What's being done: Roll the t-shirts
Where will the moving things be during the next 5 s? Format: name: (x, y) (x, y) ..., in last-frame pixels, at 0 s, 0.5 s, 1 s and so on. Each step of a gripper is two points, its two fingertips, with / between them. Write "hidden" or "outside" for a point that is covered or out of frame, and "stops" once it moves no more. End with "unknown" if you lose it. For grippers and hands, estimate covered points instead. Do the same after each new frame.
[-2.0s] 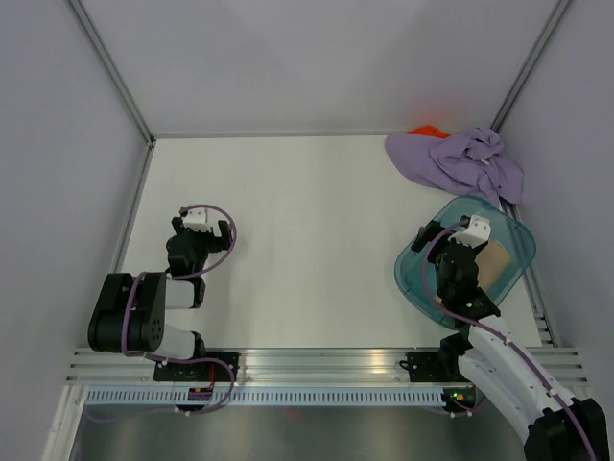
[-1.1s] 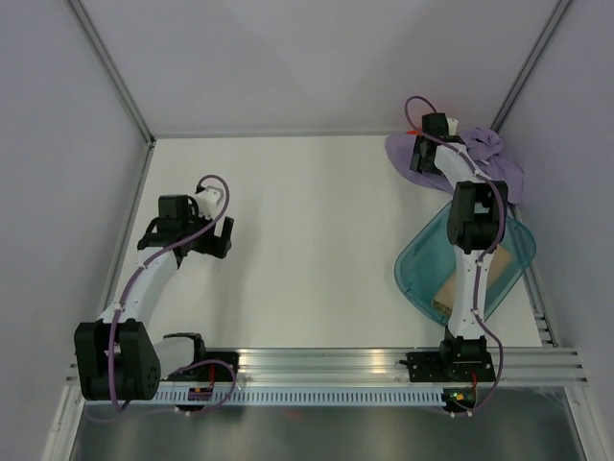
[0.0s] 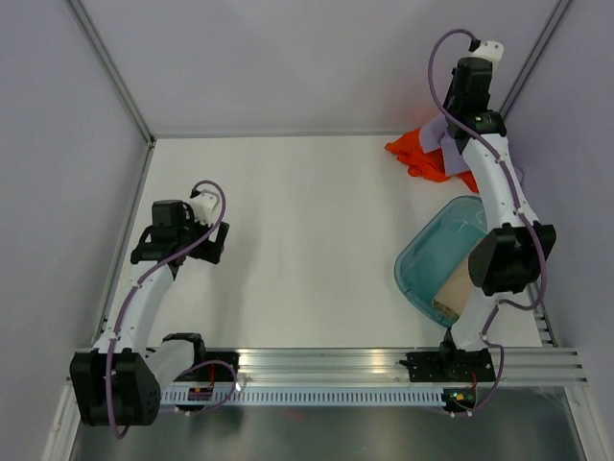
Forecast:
purple t-shirt: (470, 146) (462, 165) (462, 165) (453, 149) (442, 131) (288, 178) (276, 211) (280, 212) (280, 212) (276, 214) (254, 248)
robot's left gripper: (193, 237)/(222, 248) (193, 236)/(222, 247) (193, 237)/(222, 249) (193, 238)/(222, 249) (193, 238)/(222, 250) (192, 234)/(222, 247) (191, 235)/(220, 248) (178, 251)/(208, 262) (171, 267)/(202, 276) (167, 267)/(199, 276) (146, 234)/(182, 243)
robot's right gripper: (461, 94)/(461, 94) (362, 47)/(362, 47) (401, 142)/(430, 141) (418, 174)/(418, 174) (418, 55)/(418, 55) (276, 111)/(276, 111) (360, 140)/(379, 144) (274, 249)/(292, 230) (258, 289)/(272, 267) (254, 255)/(254, 255) (245, 117)/(245, 117)

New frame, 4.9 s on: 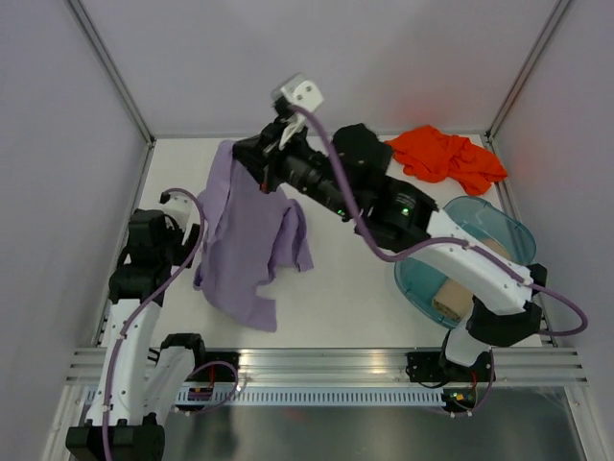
purple t-shirt: (247, 238) (273, 273) (295, 271) (296, 271) (296, 269) (289, 249) (298, 229) (313, 235) (276, 219) (275, 218) (278, 222)
robot's left gripper: (146, 238)/(182, 246) (152, 237)/(187, 246) (165, 246)/(198, 257) (226, 283)/(242, 306) (240, 296)/(240, 296) (225, 270)/(225, 270) (178, 231)/(178, 231) (188, 234)/(188, 234) (176, 228)/(176, 228) (166, 189)/(166, 189) (169, 232)/(184, 236)
robot's right gripper: (228, 146)/(228, 146) (268, 88)/(268, 88) (345, 178)/(369, 175) (289, 247)/(308, 237) (295, 264)/(301, 262) (319, 224)/(319, 224) (388, 147)/(388, 147) (342, 117)/(342, 117) (315, 137)/(315, 137) (362, 102)/(362, 102) (348, 234)/(348, 234)

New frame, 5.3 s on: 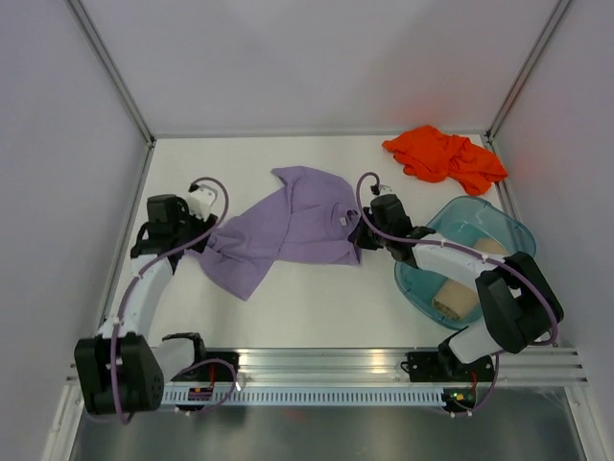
purple t-shirt: (283, 228) (276, 229) (278, 225) (280, 222) (277, 214) (280, 212) (286, 215) (287, 214) (287, 213) (295, 220) (299, 225)
robot's left gripper: (189, 226)/(207, 236) (239, 273)/(250, 295) (237, 269)/(237, 269) (181, 177)/(181, 177) (169, 139)/(169, 139) (173, 127)/(198, 138) (204, 214)/(220, 231) (209, 226)/(220, 241) (206, 229)/(206, 229) (178, 217)/(178, 217) (173, 215)/(184, 221)
robot's right gripper: (349, 238)/(349, 238) (347, 238)/(347, 238) (351, 238)/(351, 238) (358, 218)/(358, 218) (370, 211)/(370, 211) (366, 194)/(366, 194) (362, 190)/(362, 190) (361, 192)/(361, 192) (366, 192)/(366, 192) (385, 175)/(385, 175) (364, 183)/(364, 183)

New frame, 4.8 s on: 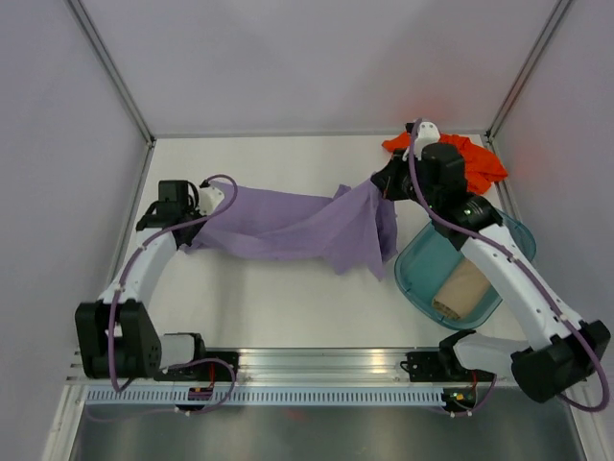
purple t-shirt: (302, 226) (296, 224) (296, 224) (296, 224) (296, 224) (296, 224) (296, 224) (297, 220) (306, 189) (297, 202) (289, 144)
robot's left gripper: (185, 231)/(185, 231) (161, 208)/(172, 212) (201, 236)/(210, 244) (196, 237)/(202, 242) (197, 231)/(203, 236) (204, 228)/(209, 232) (201, 230)/(203, 232) (187, 223)/(187, 223) (137, 190)/(137, 190) (113, 152)/(113, 152) (93, 88)/(93, 88)
robot's right gripper: (373, 177)/(373, 177) (364, 180)/(364, 180) (363, 179)/(363, 179) (364, 178)/(364, 178) (364, 179)/(364, 179) (364, 179)/(364, 179) (365, 181)/(365, 181) (365, 176)/(365, 176) (403, 131)/(403, 131) (403, 100)/(403, 100) (395, 36)/(395, 36)

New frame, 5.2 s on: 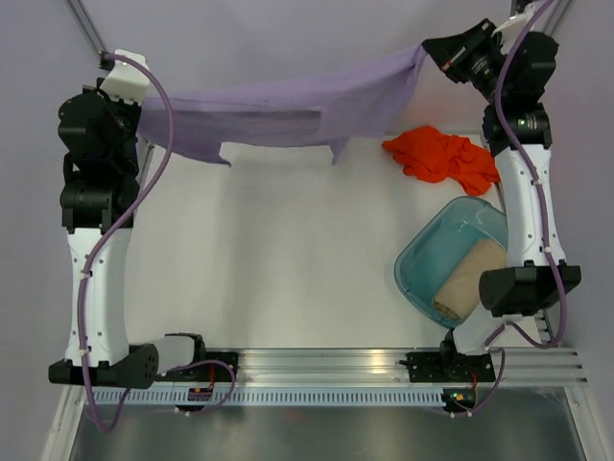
purple t-shirt: (286, 112) (302, 190) (291, 207) (291, 208) (291, 208) (291, 208) (291, 209) (291, 210) (293, 214) (293, 217) (292, 204)
robot's left gripper: (106, 100)/(106, 100) (166, 224)/(166, 224) (168, 260)/(168, 260) (172, 250)/(172, 250) (176, 248)/(176, 248) (177, 244)/(177, 244) (176, 241)/(176, 241) (175, 240)/(175, 240) (174, 235)/(174, 235) (176, 236)/(176, 236) (175, 219)/(175, 219)
robot's right gripper: (424, 43)/(424, 43) (393, 195)/(393, 195) (378, 213)/(378, 213) (365, 185)/(379, 189) (387, 246)/(391, 246) (382, 243)/(397, 245) (373, 260)/(378, 261) (377, 259)/(377, 259) (381, 271)/(381, 271) (373, 255)/(373, 255) (369, 202)/(369, 202)

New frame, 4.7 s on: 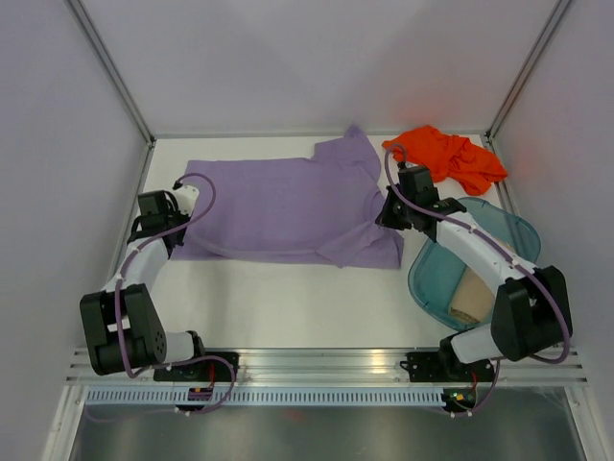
purple t-shirt: (293, 207) (291, 202) (291, 198) (291, 197) (290, 196) (289, 194) (289, 192) (289, 192) (291, 193) (292, 196) (291, 206)
robot's left gripper: (176, 230)/(176, 230) (174, 216)/(174, 216) (175, 216)/(175, 216) (176, 213)/(176, 213) (175, 209)/(175, 209) (175, 208)/(175, 208) (176, 204)/(176, 204) (165, 195)/(181, 200) (178, 236)/(190, 248) (182, 235)/(182, 235) (175, 254)/(175, 254)
robot's right gripper: (376, 221)/(376, 221) (368, 192)/(368, 192) (368, 170)/(368, 170) (369, 172)/(369, 172) (371, 170)/(371, 170) (369, 165)/(369, 165) (369, 167)/(369, 167) (366, 164)/(382, 166) (381, 224)/(394, 226) (395, 228)/(395, 228) (393, 246)/(393, 246)

